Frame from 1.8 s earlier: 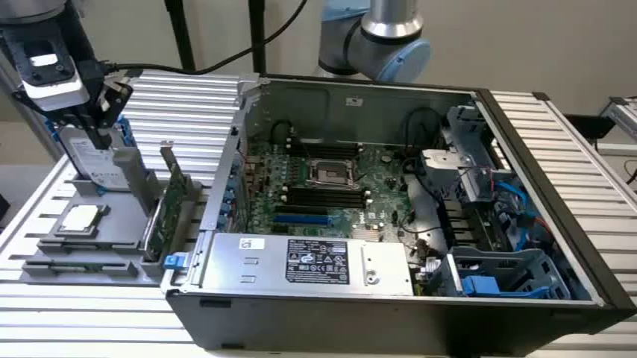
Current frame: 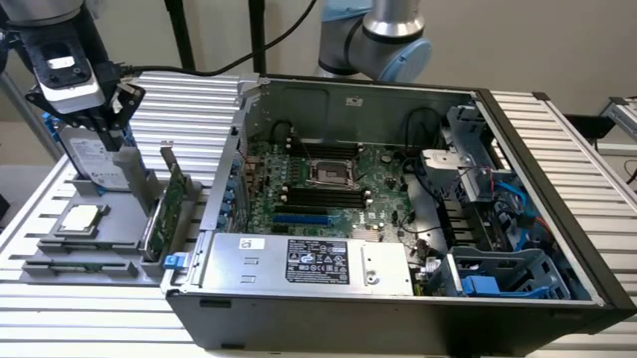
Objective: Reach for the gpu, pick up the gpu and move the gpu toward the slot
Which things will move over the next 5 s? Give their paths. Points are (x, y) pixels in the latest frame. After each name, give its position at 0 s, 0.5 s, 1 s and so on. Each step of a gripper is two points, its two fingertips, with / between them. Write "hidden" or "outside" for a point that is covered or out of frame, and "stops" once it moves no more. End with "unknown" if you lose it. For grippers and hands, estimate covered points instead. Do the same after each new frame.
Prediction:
black two-finger gripper: (111, 150)/(118, 149) (120, 156)/(127, 154) (128, 162)/(135, 160) (134, 166)/(141, 164) (134, 166)/(141, 164) (134, 166)/(142, 164) (132, 166)/(144, 165) (123, 165)/(151, 164) (122, 169)/(153, 169) (123, 175)/(155, 175) (126, 181)/(157, 181)

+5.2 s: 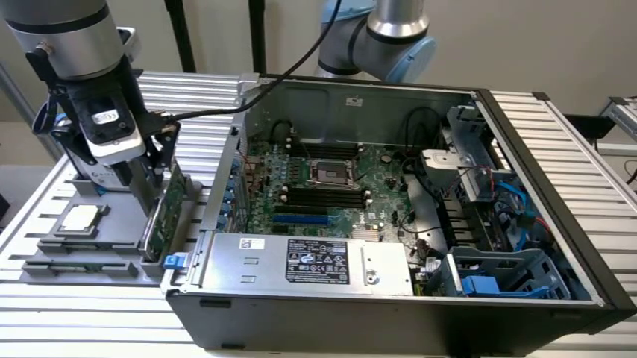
black two-finger gripper: (126, 184)/(157, 184) (129, 190)/(161, 190) (132, 195)/(164, 195) (135, 201)/(166, 201) (137, 205)/(167, 204) (138, 208)/(169, 208) (139, 212)/(170, 211) stops

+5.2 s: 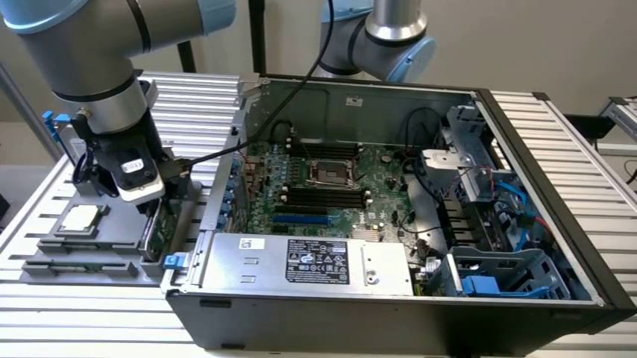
green graphics card: (165, 212) (165, 212) (165, 212) (165, 212) (164, 212) (163, 212) (161, 210) (157, 205) (154, 199) (154, 192) (156, 184)
black two-finger gripper: (143, 212)/(174, 211) (146, 213)/(171, 212) (150, 214)/(168, 213) (150, 214)/(166, 213) (150, 214)/(166, 213) (150, 215)/(165, 214) (148, 212)/(162, 211) (145, 206)/(159, 205) (142, 198)/(156, 197) (142, 188)/(157, 187) (144, 176)/(160, 176)

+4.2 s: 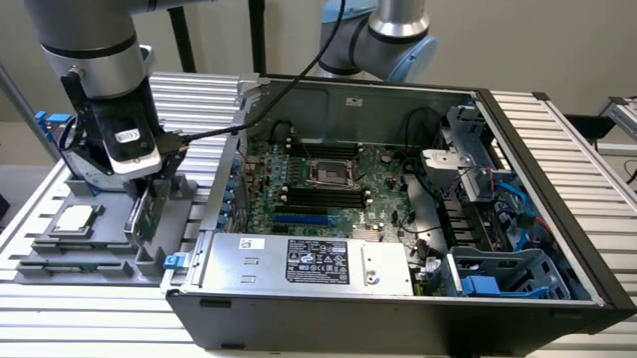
green graphics card: (153, 197) (155, 189) (156, 181) (158, 172) (164, 163) (174, 152) (183, 142) (193, 132) (206, 127) (222, 124) (239, 122)
black two-finger gripper: (140, 195)/(155, 194) (143, 183)/(158, 183) (145, 171)/(161, 171) (147, 160)/(164, 160) (154, 147)/(172, 147) (164, 134)/(182, 134) (174, 120)/(193, 121) (185, 108)/(204, 109) (198, 106)/(217, 108) (215, 104)/(233, 106) (233, 103)/(251, 105)

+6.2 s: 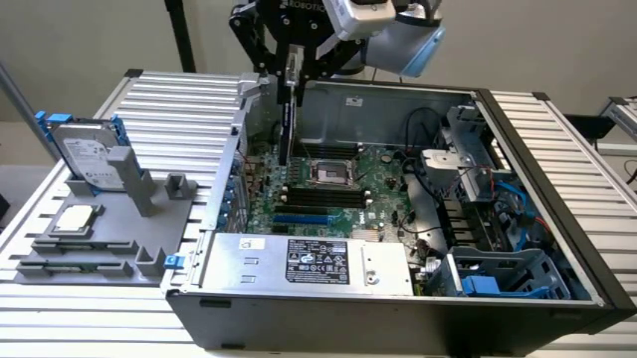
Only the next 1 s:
green graphics card: (289, 118) (308, 121) (327, 123)
black two-finger gripper: (283, 103)/(300, 105) (301, 107)/(318, 109) (319, 110)/(337, 112)

